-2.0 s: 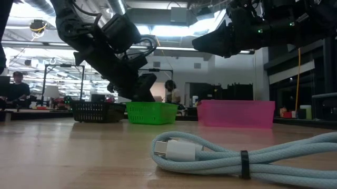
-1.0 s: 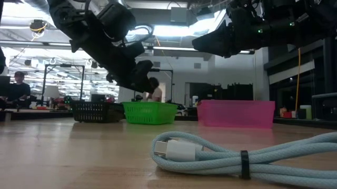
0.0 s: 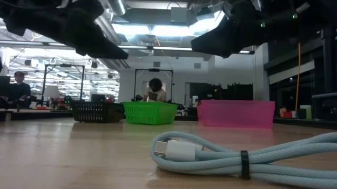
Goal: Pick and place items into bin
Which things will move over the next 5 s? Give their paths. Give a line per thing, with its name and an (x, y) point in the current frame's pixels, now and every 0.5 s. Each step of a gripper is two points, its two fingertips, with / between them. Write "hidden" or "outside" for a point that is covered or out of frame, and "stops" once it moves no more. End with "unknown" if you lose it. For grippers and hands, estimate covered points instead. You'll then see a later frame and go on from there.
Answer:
bundled light blue USB cable: (249, 160) (249, 160) (249, 160) (249, 160) (249, 160) (248, 159) (248, 158) (247, 157) (242, 156) (225, 125) (199, 71)
robot's left gripper: (128, 57)/(128, 56) (119, 42)/(119, 42) (111, 44)/(111, 44) stops
robot's right gripper: (192, 44)/(191, 48) (200, 10)/(198, 17) (213, 8)/(213, 8) (221, 24)/(221, 24) (261, 9)/(258, 13) outside/(261, 30) (334, 138)/(273, 131) (313, 183)/(274, 156) (292, 177)/(279, 167) (271, 161)/(270, 161) (217, 88)/(217, 88)

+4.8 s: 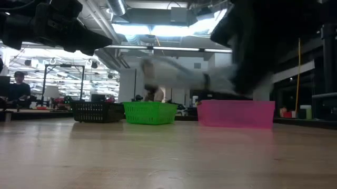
bundled light blue USB cable: (206, 80) (190, 58) (196, 43) (206, 32) (207, 39) (218, 37) (215, 49) (218, 60) (224, 73) (230, 96) (230, 103)
robot's right gripper: (237, 95)/(237, 95) (211, 76)/(211, 76) (197, 59)/(197, 59) (209, 51)/(209, 51) (208, 56)/(208, 56) (220, 49)/(220, 49) (217, 57)/(217, 57) (226, 72)/(226, 72) (235, 81)/(235, 81) (237, 101)/(237, 101) (234, 107)/(236, 107)

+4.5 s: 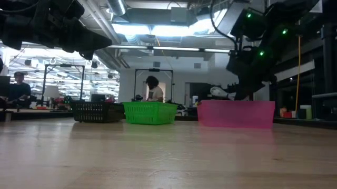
bundled light blue USB cable: (230, 96) (230, 103) (231, 111) (232, 119) stops
robot's left gripper: (111, 42)/(111, 42) (113, 44)/(113, 44) (113, 45)/(113, 45) (114, 40)/(114, 40) (106, 35)/(106, 35) (95, 33)/(95, 33) (92, 37)/(92, 37) (93, 42)/(93, 42) (92, 47)/(92, 47) stops
robot's right gripper: (237, 101)/(237, 101) (234, 107)/(236, 107) (223, 85)/(224, 85) (212, 64)/(212, 64) (210, 65)/(210, 65) (208, 59)/(208, 59) (213, 40)/(213, 40) (243, 44)/(243, 44) (253, 46)/(253, 46) stops

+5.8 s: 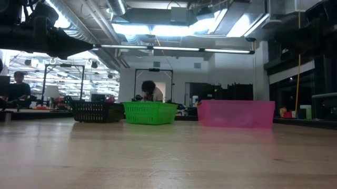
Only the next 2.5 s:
robot's right gripper: (275, 35)/(275, 35) (278, 41)/(278, 41) stops

